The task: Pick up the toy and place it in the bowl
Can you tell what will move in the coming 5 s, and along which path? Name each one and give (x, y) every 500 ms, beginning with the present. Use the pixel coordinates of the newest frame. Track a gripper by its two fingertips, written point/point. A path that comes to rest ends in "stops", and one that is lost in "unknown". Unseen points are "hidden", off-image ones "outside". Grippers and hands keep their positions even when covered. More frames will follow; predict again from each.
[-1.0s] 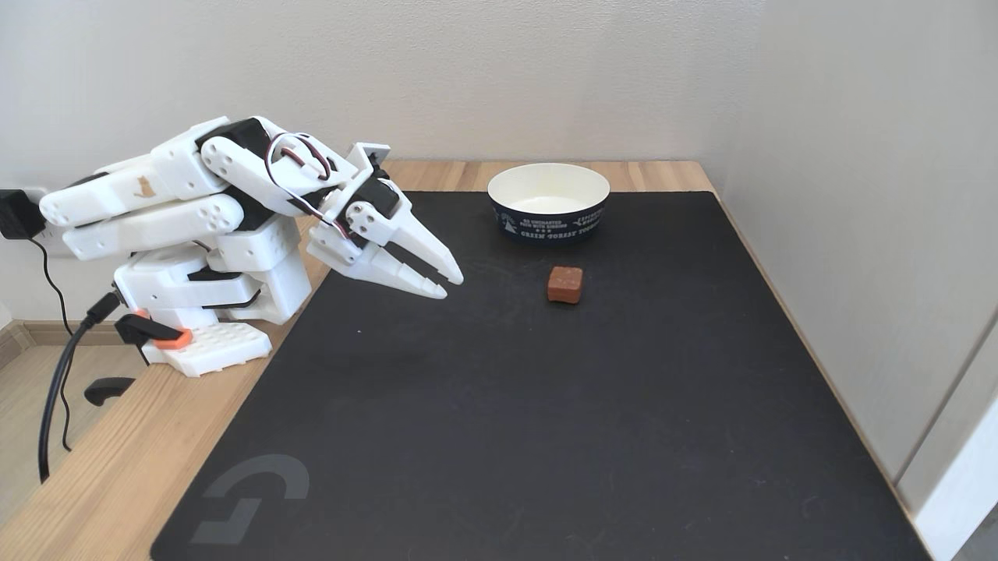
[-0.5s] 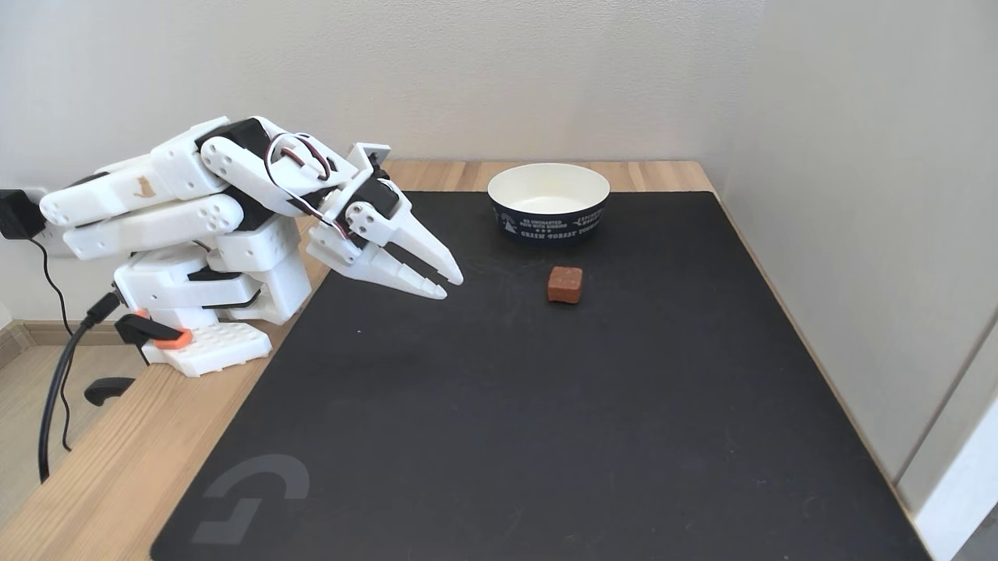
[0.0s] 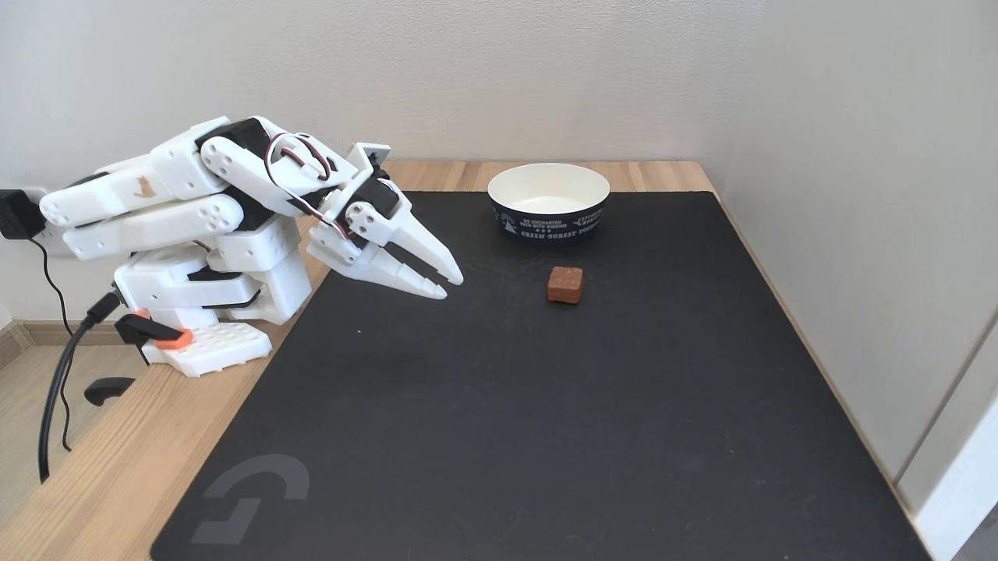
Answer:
brown toy block: (564, 284) (564, 284) (564, 284) (564, 284) (564, 284) (556, 283) (574, 251) (584, 197) (556, 190) (563, 199) (570, 207)
gripper: (447, 291)/(451, 288) (448, 291)/(488, 243) (434, 240)/(479, 202) (511, 245)/(578, 243) (521, 292)/(581, 302) (527, 293)/(585, 300) (541, 294)/(547, 295) (571, 171)/(577, 168) (548, 194)/(575, 186) (577, 116)/(580, 113) (481, 234)/(481, 234)

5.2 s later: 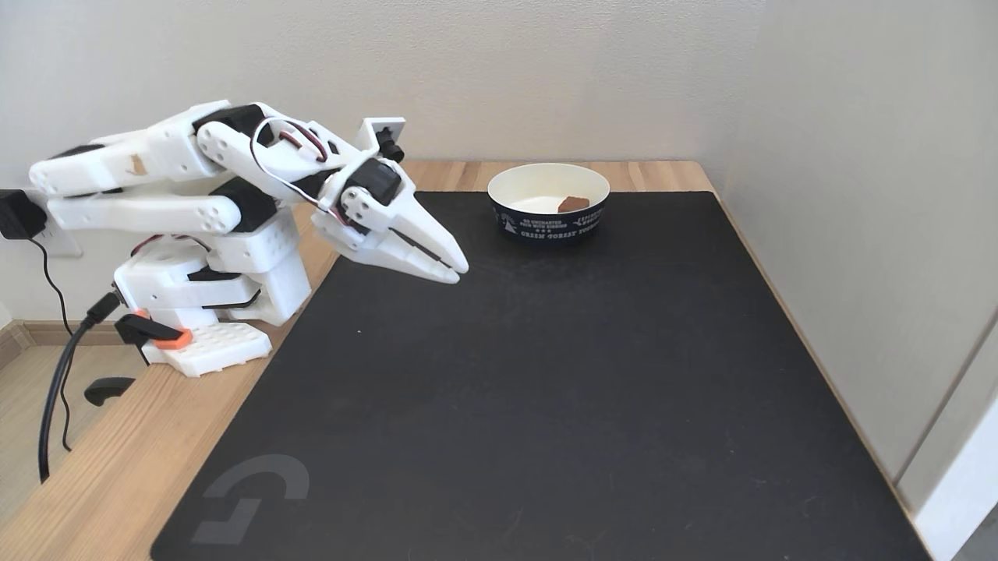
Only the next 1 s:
gripper: (457, 270)/(457, 269) (442, 292)/(442, 292) (439, 294)/(439, 294)

